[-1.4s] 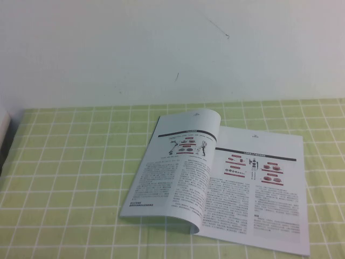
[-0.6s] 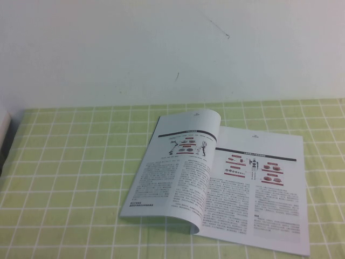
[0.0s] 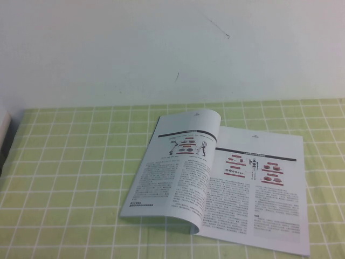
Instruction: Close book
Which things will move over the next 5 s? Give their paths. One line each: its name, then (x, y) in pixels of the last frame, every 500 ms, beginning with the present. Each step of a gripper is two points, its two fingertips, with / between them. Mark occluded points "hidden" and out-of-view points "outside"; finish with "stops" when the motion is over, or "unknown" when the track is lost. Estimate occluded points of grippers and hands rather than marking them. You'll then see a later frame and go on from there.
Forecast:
magazine-style book: (217, 183) (217, 183) (217, 183) (217, 183) (217, 183) (217, 183) (217, 183) (217, 183) (217, 183) (225, 183) (224, 183)
left gripper: outside outside outside outside outside outside outside (149, 144)/(149, 151) (154, 158)/(152, 164) (161, 164)/(155, 175) (190, 161)/(187, 169)
right gripper: outside outside outside outside outside outside outside (282, 209)/(288, 220) (277, 217)/(282, 226) stops

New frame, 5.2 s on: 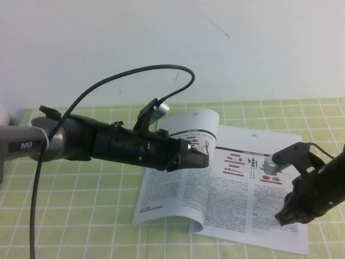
magazine-style book: (221, 183) (223, 183) (225, 183) (237, 184) (250, 188) stops
left gripper: (207, 156)/(207, 163) (194, 161)/(193, 168) (180, 166)/(179, 172) (203, 178)/(199, 184) (238, 163)/(235, 174) (182, 112)/(181, 132) (86, 77)/(89, 106) (42, 158)/(50, 220) (33, 164)/(42, 233) (24, 170)/(34, 245) (7, 212)/(12, 258)
right gripper: (275, 216)/(281, 224) (275, 216)/(281, 224) (275, 216)/(281, 224) (275, 215)/(281, 224) (284, 211)/(290, 223) (297, 205)/(303, 221) outside outside outside outside outside

